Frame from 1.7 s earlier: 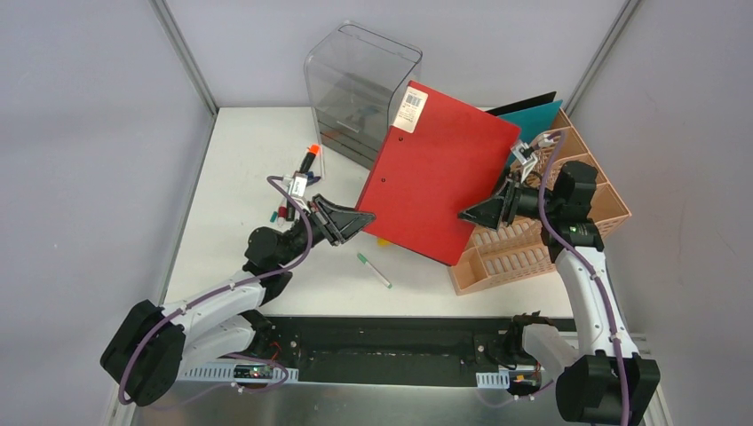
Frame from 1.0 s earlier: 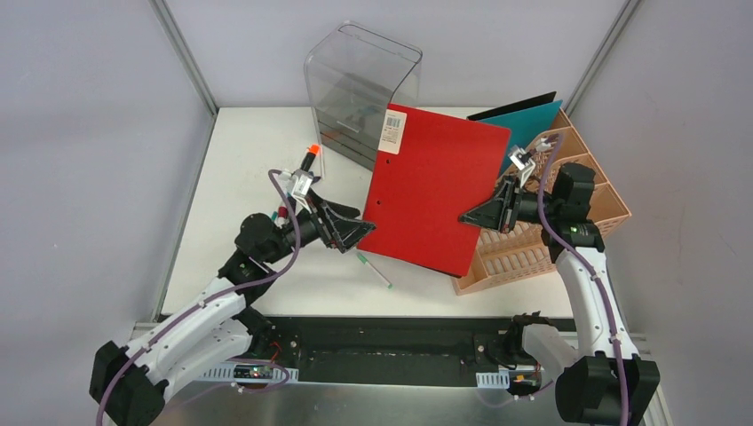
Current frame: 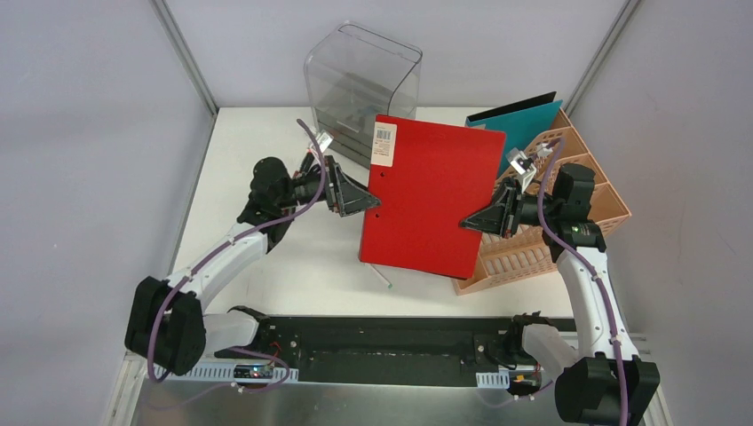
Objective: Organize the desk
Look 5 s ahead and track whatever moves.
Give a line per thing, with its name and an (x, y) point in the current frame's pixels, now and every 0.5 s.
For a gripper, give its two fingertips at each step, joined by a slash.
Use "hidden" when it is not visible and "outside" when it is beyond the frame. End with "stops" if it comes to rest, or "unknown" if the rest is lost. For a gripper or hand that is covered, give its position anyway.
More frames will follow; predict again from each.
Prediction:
red folder: (432, 195) (432, 195) (432, 195) (427, 199) (417, 196) (408, 187) (414, 178) (453, 159) (490, 145) (510, 144) (519, 146)
robot's left gripper: (373, 190)/(380, 199) (385, 181)/(385, 191) (394, 182)/(392, 188) (395, 187)/(394, 191) (376, 193)/(376, 197) (362, 186)/(363, 191) (387, 179)/(389, 184) (422, 154)/(424, 159) (461, 143)/(463, 148) (488, 148)/(491, 153) (503, 152)/(506, 158)
robot's right gripper: (460, 221)/(460, 221) (460, 221)/(460, 221) (460, 221)/(460, 221) (460, 226)/(460, 215) (459, 226)/(464, 206) (464, 216)/(479, 198) (470, 215)/(487, 197) (478, 208)/(479, 207) stops

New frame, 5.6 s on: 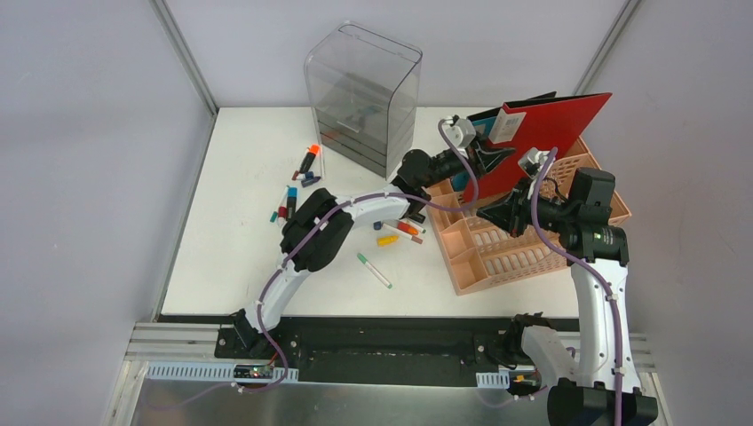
red folder: (531, 148) (530, 161) (529, 173) (528, 181) stops
robot's left gripper: (512, 140)/(515, 146) (507, 148)/(510, 153) (487, 160)/(500, 179) (461, 156)/(479, 184) (400, 172)/(418, 185) (355, 170)/(370, 167) (342, 163)/(357, 152) (345, 134)/(354, 123) (343, 138)/(347, 128) (349, 128)/(350, 123) (349, 125)/(349, 125)

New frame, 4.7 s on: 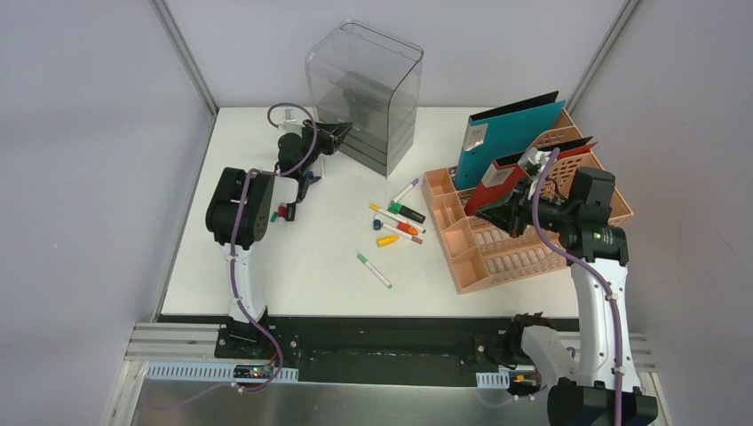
robot's left gripper: (349, 123)/(349, 122) (347, 128)/(347, 128) (343, 129)/(343, 129) (341, 127)/(341, 126) (342, 126)/(342, 126) (344, 126)/(344, 125) (344, 125)/(344, 125) (347, 124)/(347, 124) (347, 149)/(346, 141) (317, 184)/(332, 178) (310, 222)/(331, 211)
robot's right gripper: (476, 211)/(476, 211) (475, 211)/(475, 211) (455, 215)/(455, 214) (415, 187)/(420, 178) (392, 164)/(404, 154) (382, 140)/(397, 135) (378, 135)/(393, 133) (380, 132)/(386, 131) (385, 132)/(386, 132) stops

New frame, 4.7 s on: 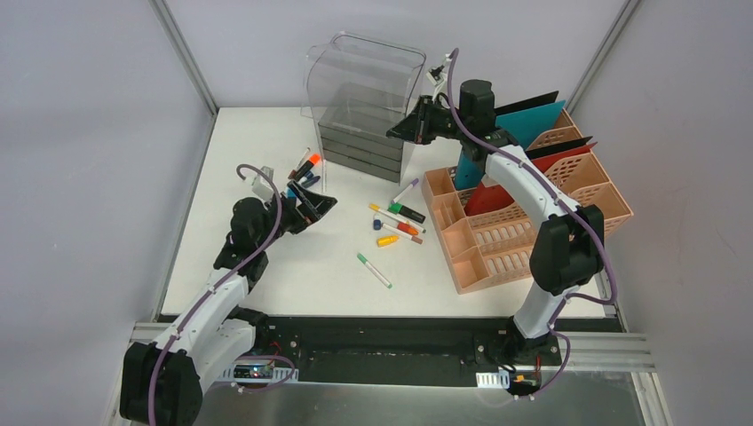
black highlighter with blue cap: (291, 204) (291, 204) (291, 204) (291, 204) (294, 204) (297, 211) (307, 215) (331, 201) (355, 161) (365, 146) (365, 135)
robot's left gripper: (317, 209)/(334, 198) (301, 217)/(327, 210) (285, 187)/(307, 185) (285, 195)/(298, 193) (290, 198)/(300, 195) (295, 200)/(302, 198) (302, 214)/(309, 213) (328, 192)/(332, 188) (351, 155)/(352, 151) (360, 142)/(360, 136) (361, 135)/(360, 128)

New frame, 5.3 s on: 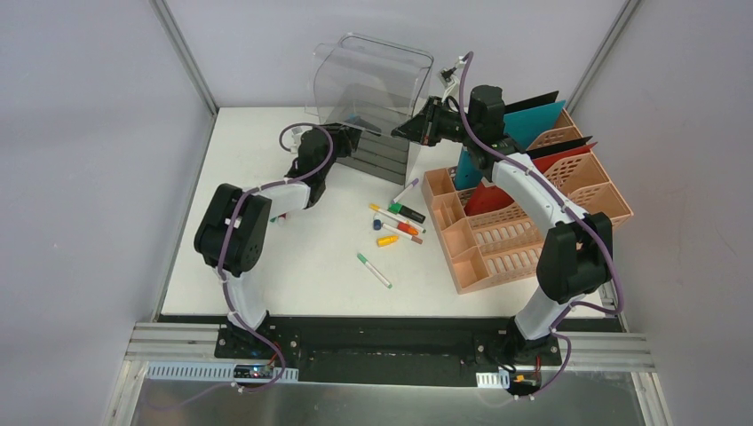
black highlighter with blue cap: (364, 128) (376, 129) (395, 133) (403, 138) stops
robot's left gripper: (360, 124)/(359, 118) (363, 124)/(361, 114) (365, 124)/(362, 110) (355, 142)/(353, 129) (341, 152)/(341, 143) (323, 177)/(331, 169) (297, 172)/(313, 167) (297, 164)/(310, 160) (300, 166)/(311, 162) (299, 169)/(312, 165) (300, 171)/(311, 169)

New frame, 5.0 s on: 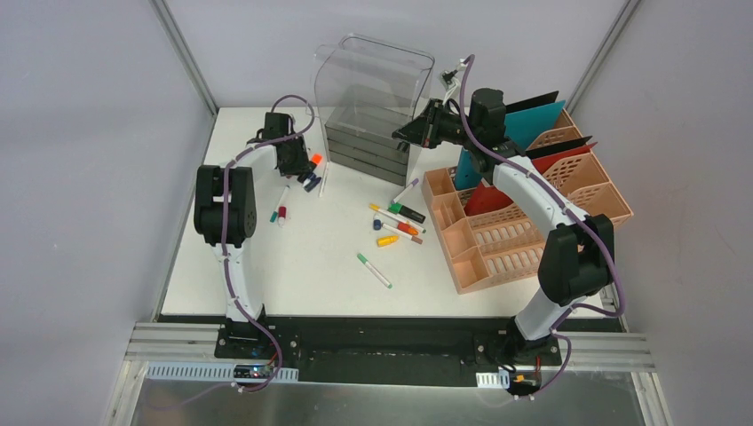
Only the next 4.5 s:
black highlighter with orange cap: (309, 168) (307, 169) (298, 183) (296, 185) (295, 186) (295, 188) (296, 191) (299, 194) (321, 179) (343, 162)
robot's left gripper: (300, 171)/(311, 169) (301, 175)/(310, 173) (295, 188)/(304, 186) (288, 187)/(303, 184) (286, 190)/(300, 187) (289, 192)/(299, 190) (295, 191)/(300, 191) (298, 199)/(303, 198) (326, 195)/(330, 194) (347, 167)/(348, 165)

